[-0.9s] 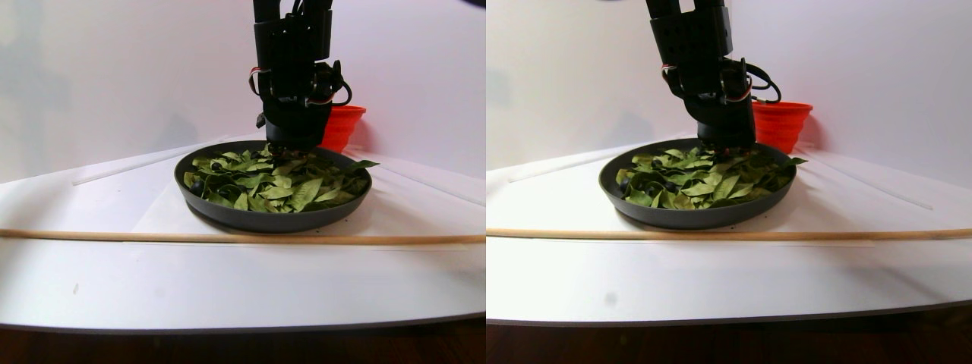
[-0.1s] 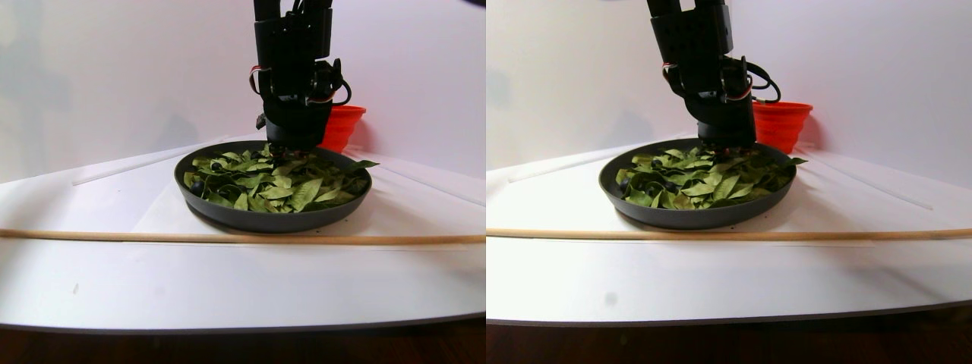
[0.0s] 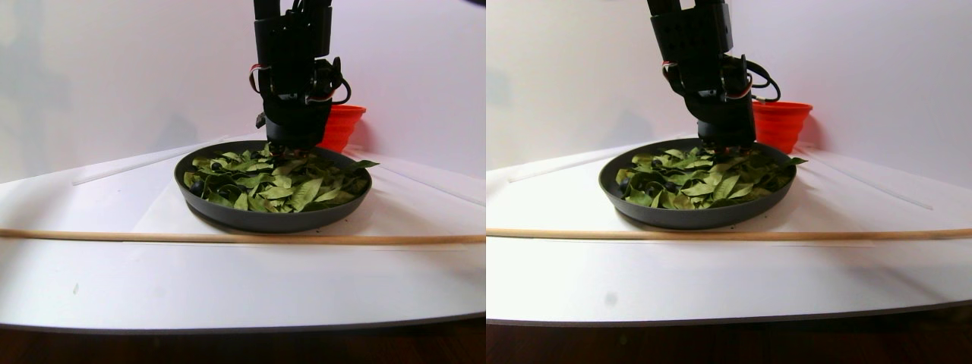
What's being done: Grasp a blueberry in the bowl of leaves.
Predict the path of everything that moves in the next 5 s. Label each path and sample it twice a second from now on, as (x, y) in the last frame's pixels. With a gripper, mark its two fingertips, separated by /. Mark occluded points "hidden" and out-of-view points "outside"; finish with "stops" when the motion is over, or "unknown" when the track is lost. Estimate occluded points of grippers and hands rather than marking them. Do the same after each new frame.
black robot gripper: (278, 159)/(305, 159) (276, 155)/(305, 155) (274, 149)/(304, 149) (270, 148)/(299, 148) (264, 150)/(292, 150) (261, 151)/(290, 151) (261, 154)/(290, 154) (261, 158)/(290, 158) stops

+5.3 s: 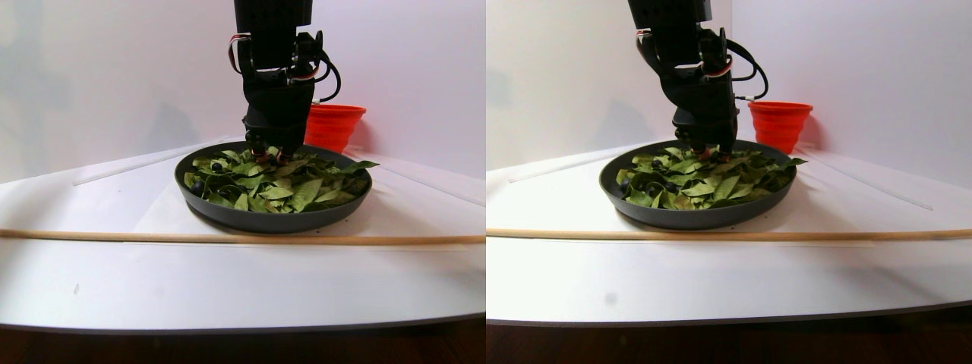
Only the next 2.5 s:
black robot gripper: (258, 162)/(286, 162) (261, 162)/(287, 162) (265, 161)/(290, 161) (268, 158)/(293, 158) (272, 151)/(292, 150) (273, 141)/(290, 140)

